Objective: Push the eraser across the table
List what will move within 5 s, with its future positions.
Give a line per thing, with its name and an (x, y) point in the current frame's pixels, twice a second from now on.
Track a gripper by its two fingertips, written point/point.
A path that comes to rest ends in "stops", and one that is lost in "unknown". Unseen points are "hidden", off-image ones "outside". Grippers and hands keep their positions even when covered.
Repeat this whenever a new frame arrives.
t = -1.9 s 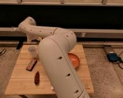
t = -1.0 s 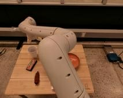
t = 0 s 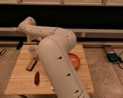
robot's right gripper: (29, 44)/(41, 41) (29, 44)/(41, 41) (34, 44)/(46, 41) (36, 50)/(49, 47) (38, 53)/(51, 50) (42, 52)/(53, 50) (41, 53)/(52, 51) (38, 56)/(49, 52) (38, 59)/(48, 55) stops

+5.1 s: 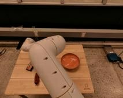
black eraser with orange label: (32, 65) (32, 65) (32, 65) (31, 68) (30, 71) (29, 75) hidden hidden hidden hidden hidden
robot's right gripper: (38, 59)/(48, 55) (37, 58)/(47, 55) (35, 59)/(46, 56) (33, 62)/(44, 58) (32, 64)/(43, 61) (31, 68)/(41, 64) (30, 71)/(41, 67) (30, 73)/(41, 70) (30, 71)/(42, 69) (33, 65)/(46, 64) (36, 62)/(49, 62)

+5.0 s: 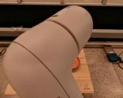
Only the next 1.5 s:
robot's right gripper: (36, 62)/(49, 62) (39, 61)/(52, 60) (44, 59)/(57, 60) (50, 58)/(63, 60)

